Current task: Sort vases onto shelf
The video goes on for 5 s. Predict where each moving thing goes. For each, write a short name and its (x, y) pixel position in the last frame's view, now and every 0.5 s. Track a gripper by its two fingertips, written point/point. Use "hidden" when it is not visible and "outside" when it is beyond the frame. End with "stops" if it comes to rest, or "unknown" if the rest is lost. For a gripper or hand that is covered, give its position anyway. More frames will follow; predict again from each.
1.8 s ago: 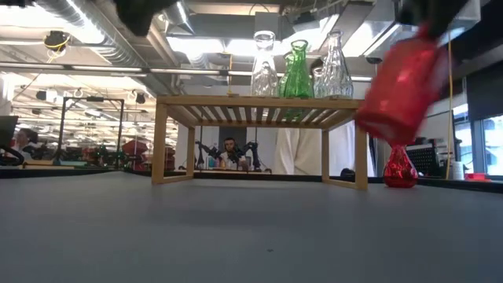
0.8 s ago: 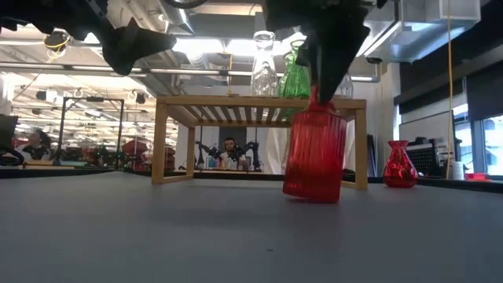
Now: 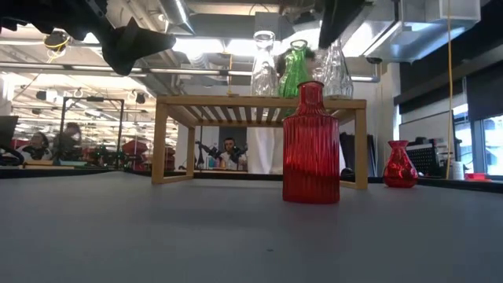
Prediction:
red ribbed bottle vase: (311, 144) (311, 144) (311, 144) (312, 144) (313, 144) (271, 95) (219, 33) (212, 45) (230, 68) (240, 85) (240, 86)
robot's left gripper: (174, 41)/outside (193, 57)/(185, 17) (285, 93)/(307, 68) (311, 112)/(336, 94) (319, 105)/(329, 99) (290, 43)/(296, 31) outside (220, 25)/(222, 20) (236, 51)/(238, 48) (247, 73)/(250, 70) (245, 76)/(248, 73)
robot's right gripper: (338, 38)/(327, 59) (360, 41)/(348, 56) (402, 6)/(383, 26) outside/(397, 14) outside/(397, 14) (407, 41)/(392, 51) (404, 42)/(389, 57) outside/(385, 32) outside/(377, 28) outside/(377, 28) (390, 0)/(378, 32)

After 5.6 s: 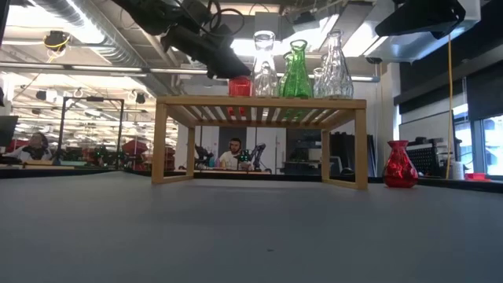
clear textured glass vase: (336, 68) (336, 68) (336, 68) (336, 68) (336, 68) (333, 69) (330, 70) (327, 72) stops
robot's left gripper: (246, 77)/(251, 73) (241, 66)/(247, 61) (237, 36)/(240, 28) (215, 5)/outside outside outside outside stops
robot's right gripper: (392, 0)/(379, 32) (392, 0)/(379, 32) (392, 0)/(379, 32) (403, 9)/(384, 37) (413, 0)/(390, 35) (412, 38)/(415, 59) (397, 96)/(415, 98) (395, 111)/(413, 110) (395, 112)/(413, 111) (399, 104)/(416, 105) (399, 99)/(416, 101)

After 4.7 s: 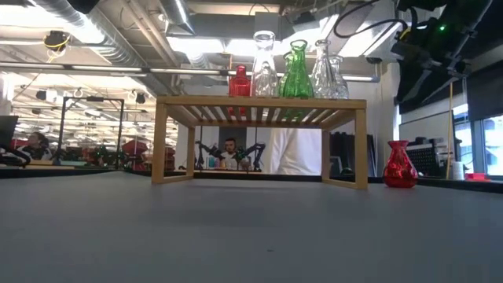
robot's right gripper: (399, 100)/(416, 102) (399, 99)/(416, 101) (394, 115)/(411, 117) (388, 129)/(406, 131) (397, 124)/(416, 127) (392, 120)/(411, 124) (390, 134)/(409, 138) (387, 143)/(405, 147) (386, 149)/(404, 151) (386, 150)/(401, 151) (388, 150)/(399, 151)

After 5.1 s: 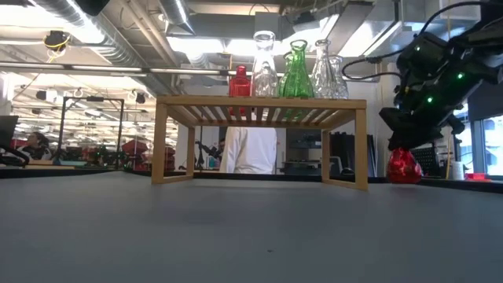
red bulbous vase: (403, 161) (408, 137) (405, 127) (405, 109) (405, 91) (382, 76) (343, 88) (324, 112) (320, 136) (318, 151) (318, 152)
robot's left gripper: outside outside outside outside outside outside outside (198, 39)/(198, 13) (209, 71)/(212, 52) (212, 76)/(213, 50) (230, 76)/(236, 29)
robot's right gripper: (389, 149)/(401, 150) (395, 124)/(405, 126) (395, 112)/(404, 117) (393, 101)/(400, 109) (390, 68)/(394, 80) (379, 43)/(379, 59) (328, 50)/(329, 66) (301, 89)/(304, 100) (303, 99)/(306, 110) (301, 120)/(305, 130) (324, 43)/(318, 73)

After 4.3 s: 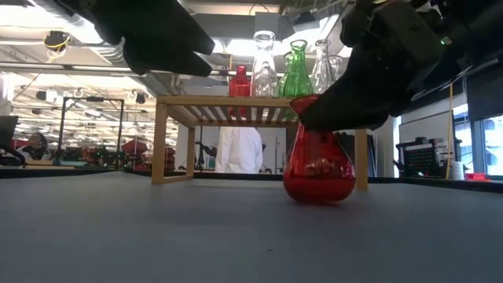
red bulbous vase: (318, 151) (318, 151) (318, 152) (317, 153) (317, 153) (317, 153) (317, 143) (316, 133) (265, 48) (218, 9) (212, 19)
robot's left gripper: (211, 72)/(214, 51) (215, 85)/(216, 46) (248, 50)/outside (279, 101)/(298, 63) (295, 123)/(315, 94) (321, 121)/(346, 101) (325, 118)/(338, 108) (326, 103)/(339, 90) (281, 18)/outside outside (223, 6)/outside
robot's right gripper: (301, 119)/(304, 128) (304, 92)/(305, 112) outside/(333, 13) outside outside outside outside outside outside outside outside

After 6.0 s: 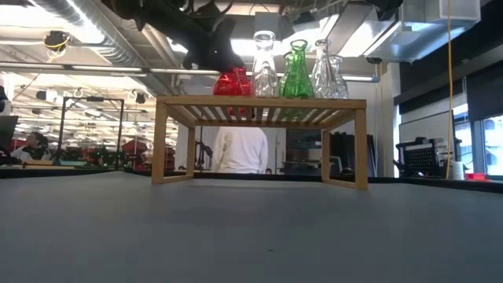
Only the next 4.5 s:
red bulbous vase: (228, 79) (234, 82) stops
robot's left gripper: (235, 70)/(243, 65) (240, 71)/(249, 65) (239, 76)/(252, 69) (233, 45)/(246, 33) (208, 5)/outside outside outside outside outside outside

